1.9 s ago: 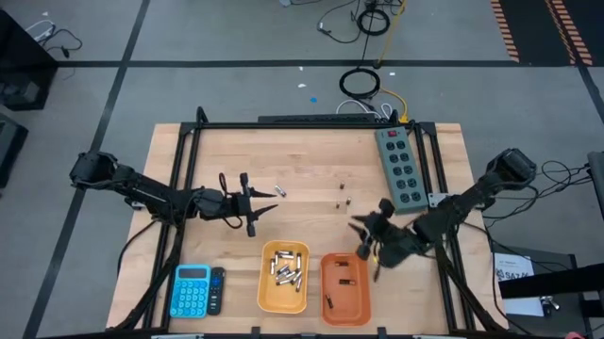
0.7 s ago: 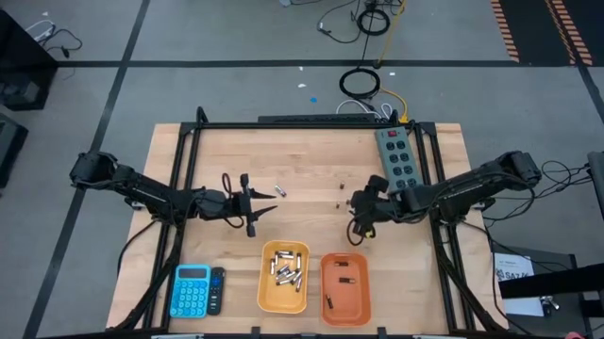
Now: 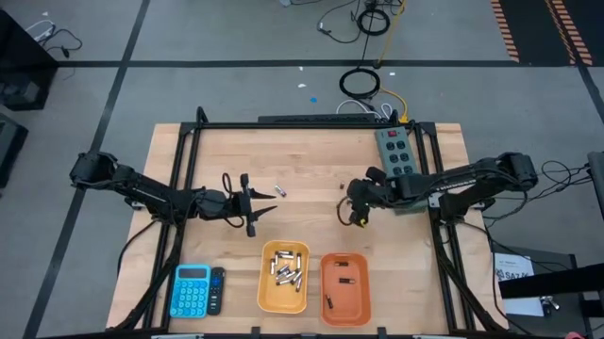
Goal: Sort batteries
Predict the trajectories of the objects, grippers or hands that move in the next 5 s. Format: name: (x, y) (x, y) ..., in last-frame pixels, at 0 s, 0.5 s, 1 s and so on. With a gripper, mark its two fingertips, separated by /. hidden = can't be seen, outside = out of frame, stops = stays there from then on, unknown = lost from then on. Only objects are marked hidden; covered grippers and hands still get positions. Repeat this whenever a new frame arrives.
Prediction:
black battery: hidden hidden hidden hidden hidden (346, 259) (346, 282) (339, 293) stops
robot's right gripper: (350, 201)/(353, 192) (346, 201)/(349, 191) (347, 203)/(350, 196) (346, 202)/(347, 198) (343, 204)/(343, 202) (346, 259)/(346, 256) (342, 222)/(345, 210) (332, 206)/(335, 196) stops

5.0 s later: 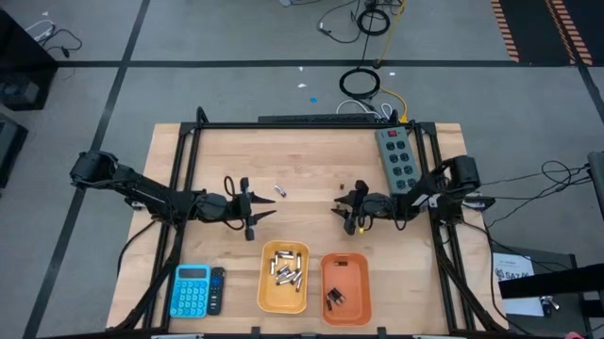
black battery: (337, 205) (335, 204) (339, 237) (349, 271) (335, 282) stops
black battery: (342, 186) (342, 186) (342, 186) (342, 186) (342, 186) (342, 186) (340, 184) (342, 228) (347, 273) (353, 276) (346, 282)
robot's left gripper: (276, 203)/(276, 211) (276, 203)/(276, 211) (276, 206)/(276, 214) (276, 206)/(276, 214) (276, 206)/(276, 214) (276, 206)/(276, 214) (276, 206)/(276, 214) (275, 206)/(276, 214) (276, 206)/(276, 214) (275, 206)/(276, 214) (277, 191)/(279, 198)
robot's right gripper: (331, 208)/(334, 201) (331, 206)/(332, 205) (342, 249)/(341, 247) (348, 261)/(341, 249) (338, 196)/(343, 186) (335, 185)/(341, 176) (335, 184)/(338, 180) (327, 213)/(327, 211) (337, 272)/(335, 268) (335, 262)/(330, 248) (337, 245)/(333, 231)

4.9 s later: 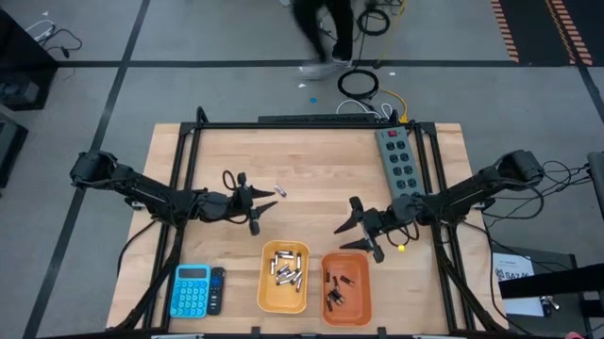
silver battery: (280, 190) (280, 190) (280, 190) (280, 190) (281, 191) hidden hidden hidden (291, 264) stops
robot's left gripper: (276, 195)/(278, 202) (275, 177)/(277, 183) (282, 175)/(283, 182) (285, 185)/(285, 195) (283, 187)/(282, 197) (281, 195)/(281, 197) (287, 209)/(286, 210) (287, 248)/(285, 249) (292, 247)/(287, 256) (292, 239)/(289, 248) (287, 240)/(284, 250)
robot's right gripper: (339, 247)/(334, 234) (331, 234)/(328, 221) (329, 223)/(326, 210) (331, 224)/(328, 211) (331, 224)/(328, 211) (331, 223)/(328, 211) (331, 224)/(328, 211) (331, 226)/(328, 214) (332, 231)/(329, 218) (336, 240)/(332, 229) (338, 257)/(334, 244)

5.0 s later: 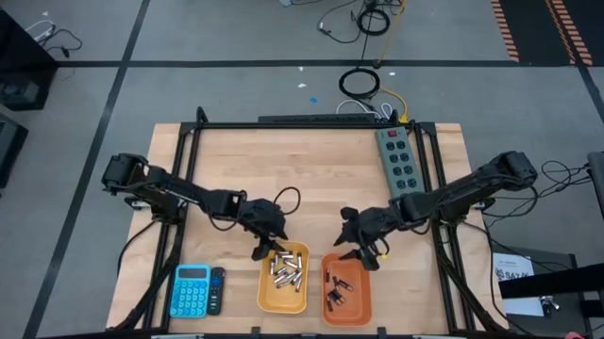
black battery: (339, 296) (339, 296) (340, 295) (342, 286) stops
black battery: (335, 282) (335, 282) (336, 281) (340, 273) stops
black battery: (344, 284) (344, 284) (346, 284) (350, 276) (351, 269) hidden hidden (356, 258) stops
orange tray: (345, 289) (345, 289) (347, 288) (351, 281) (351, 276) stops
robot's left gripper: (287, 240)/(284, 250) (283, 241)/(281, 251) (276, 244)/(275, 254) (277, 247)/(275, 257) (279, 246)/(277, 256) (281, 238)/(280, 248) (281, 237)/(278, 248) (270, 218)/(268, 228) (262, 198)/(262, 204) (255, 195)/(255, 196) (247, 193)/(247, 193)
robot's right gripper: (338, 258)/(334, 245) (342, 259)/(341, 247) (352, 256)/(352, 244) (353, 253)/(354, 241) (346, 244)/(346, 232) (337, 247)/(336, 234) (340, 240)/(338, 227) (351, 222)/(350, 210) (367, 198)/(368, 192) (380, 183)/(380, 182) (379, 192)/(379, 192)

